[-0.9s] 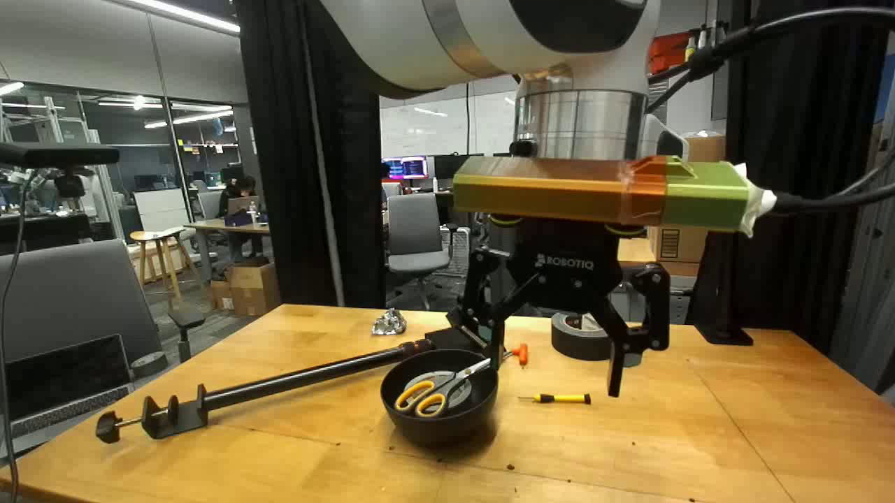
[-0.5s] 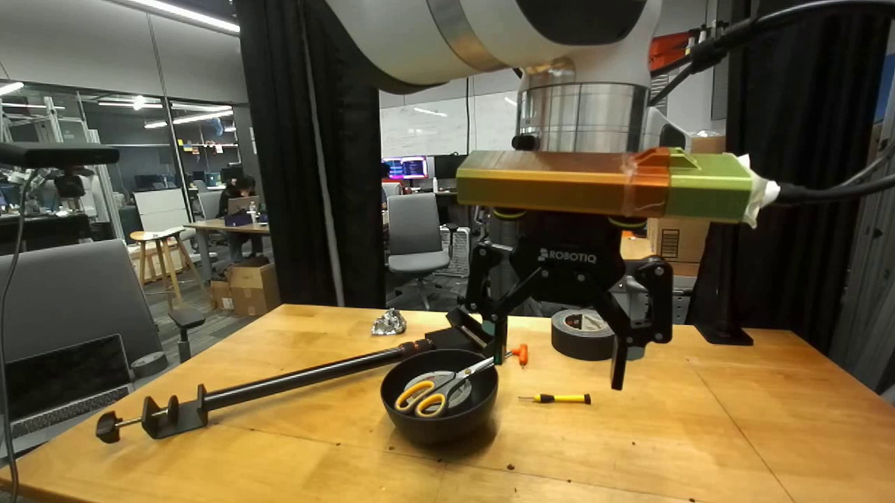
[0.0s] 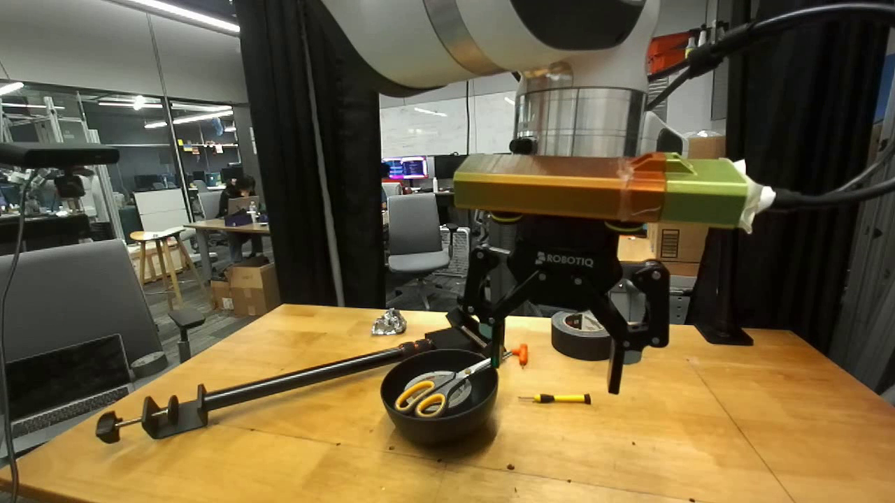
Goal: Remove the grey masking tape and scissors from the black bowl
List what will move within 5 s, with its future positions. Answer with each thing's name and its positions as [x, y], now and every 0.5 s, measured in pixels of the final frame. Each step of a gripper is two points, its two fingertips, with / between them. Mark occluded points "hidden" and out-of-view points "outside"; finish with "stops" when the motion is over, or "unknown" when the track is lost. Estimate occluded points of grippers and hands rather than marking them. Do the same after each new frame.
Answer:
scissors with yellow-grey handles: [443, 384] [443, 384] [443, 384] [443, 384] [443, 384] [443, 384] [443, 384] [452, 381] [467, 377] [485, 368] [531, 350]
grey masking tape roll: [439, 398] [439, 398] [439, 398] [439, 398] [439, 398] [439, 398] [439, 398] [445, 394] [454, 388] [469, 379] [515, 365]
gripper: [606, 386]/[500, 364] [560, 359]/[469, 331] [443, 313]/[386, 281] [432, 313]/[391, 280] [463, 362]/[425, 327] [447, 388]/[412, 352] [458, 412]/[420, 377] [459, 409]/[437, 389] [472, 402]/[463, 397] [496, 385]/[486, 380] [540, 363]/[529, 357]

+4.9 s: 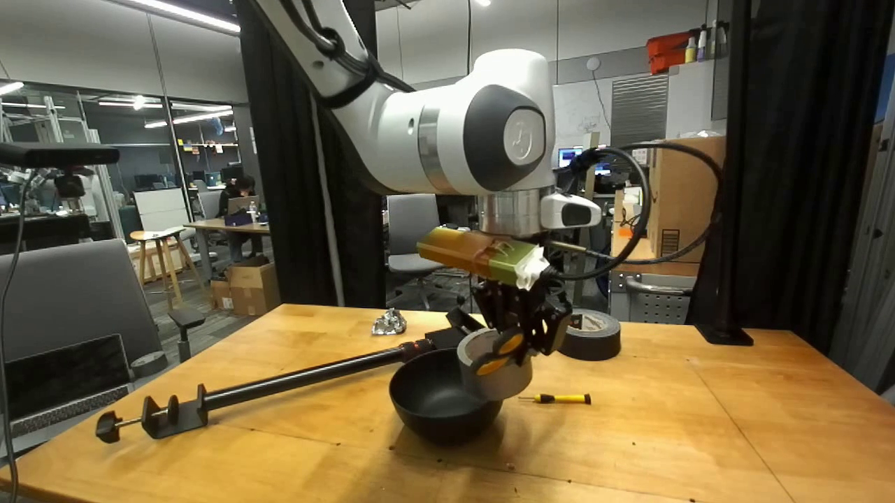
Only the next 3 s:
scissors with yellow-grey handles: [510, 348] [588, 357] [643, 388] [694, 420] [701, 426] [708, 433] [712, 437]
grey masking tape roll: [495, 363] [570, 371] [622, 400] [670, 428] [672, 434] [674, 441] [675, 444]
gripper: [523, 366]/[513, 361] [604, 375]/[590, 368] [698, 423]/[682, 414] [709, 443]/[694, 433] [729, 452]/[683, 422] stops

